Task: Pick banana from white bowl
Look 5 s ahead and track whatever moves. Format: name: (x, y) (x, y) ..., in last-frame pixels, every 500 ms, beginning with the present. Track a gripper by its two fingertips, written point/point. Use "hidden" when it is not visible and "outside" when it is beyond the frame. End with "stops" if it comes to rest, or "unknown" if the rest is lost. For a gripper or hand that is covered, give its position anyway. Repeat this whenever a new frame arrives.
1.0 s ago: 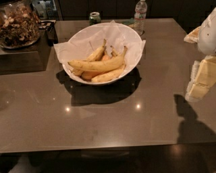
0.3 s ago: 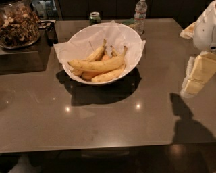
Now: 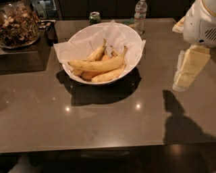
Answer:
robot gripper: (178, 89)/(173, 30) (170, 84)/(165, 26) (160, 78)/(157, 23) (143, 70)/(141, 21) (134, 68)/(132, 21) (127, 67)/(125, 25) (120, 67)/(119, 28) (114, 67)/(113, 31) (110, 68)/(111, 35) (108, 71)/(108, 39) (105, 75)/(106, 44)

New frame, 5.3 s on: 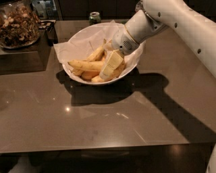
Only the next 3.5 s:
long yellow banana: (100, 65) (100, 65) (100, 64) (100, 64) (101, 64) (103, 60) (106, 60) (109, 63)
robot gripper: (103, 77)/(104, 47) (100, 74)/(101, 54) (99, 70)/(99, 60) (99, 69)/(99, 60) (100, 70)/(101, 60) (103, 66)/(103, 56) (109, 67)/(108, 56) (114, 70)/(112, 58)

